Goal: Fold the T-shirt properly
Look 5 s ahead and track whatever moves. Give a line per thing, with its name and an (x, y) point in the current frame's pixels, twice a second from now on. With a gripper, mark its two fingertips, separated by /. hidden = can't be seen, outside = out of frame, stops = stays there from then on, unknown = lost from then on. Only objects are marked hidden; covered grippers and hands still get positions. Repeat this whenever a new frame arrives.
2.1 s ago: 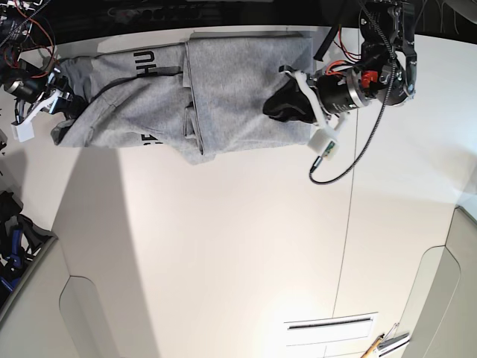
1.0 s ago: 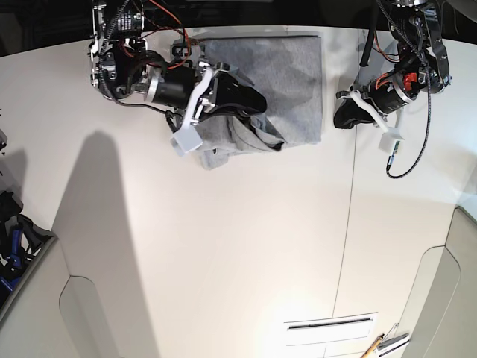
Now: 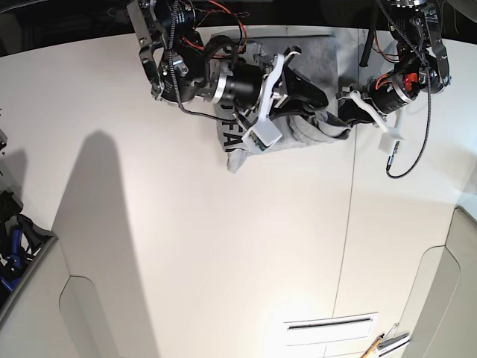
robot's left gripper: (330, 109)/(329, 108) (330, 109)/(329, 108) (329, 109)/(329, 109) (349, 110)/(348, 110) (322, 99)/(321, 99) (314, 86)/(313, 86) (317, 78)/(303, 65) (329, 85)/(313, 70) (326, 74)/(314, 60) (298, 64)/(285, 49) (308, 61)/(307, 59)
robot's right gripper: (318, 108)/(316, 109) (330, 109)/(317, 121) (344, 106)/(329, 121) (296, 146)/(296, 146) (262, 153)/(262, 153) (256, 122)/(256, 122) stops

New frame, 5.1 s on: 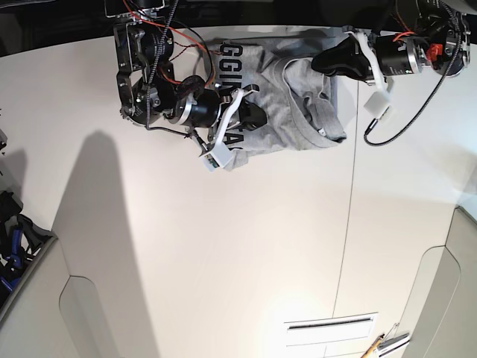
grey T-shirt with black lettering: (276, 92) (276, 92) (276, 92) (276, 93) (277, 94) (256, 110) (181, 137) (86, 134) (69, 129) stops
robot's left gripper: (316, 63)/(315, 61) (332, 44)/(331, 43) (336, 50)/(327, 40) (385, 93)/(374, 85) (393, 99)/(385, 93) (389, 96)/(388, 96) stops
robot's right gripper: (256, 124)/(256, 124) (256, 124)/(256, 124) (263, 133)/(263, 133) (297, 117)/(297, 118) (296, 99)/(296, 99) (280, 96)/(280, 97) (167, 157)/(167, 157) (73, 145)/(73, 145) (64, 149)/(64, 149) (50, 171)/(49, 170) (84, 157)/(84, 157)

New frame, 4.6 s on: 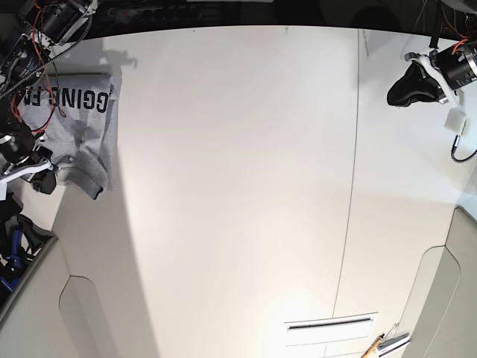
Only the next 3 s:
robot's left gripper: (388, 97)/(388, 96) (387, 89)/(387, 88) (427, 16)/(426, 16) outside outside outside (291, 6)/(291, 6)
robot's right gripper: (45, 185)/(44, 185) (92, 132)/(92, 133) (68, 27)/(68, 27) outside outside outside (181, 9)/(181, 9)

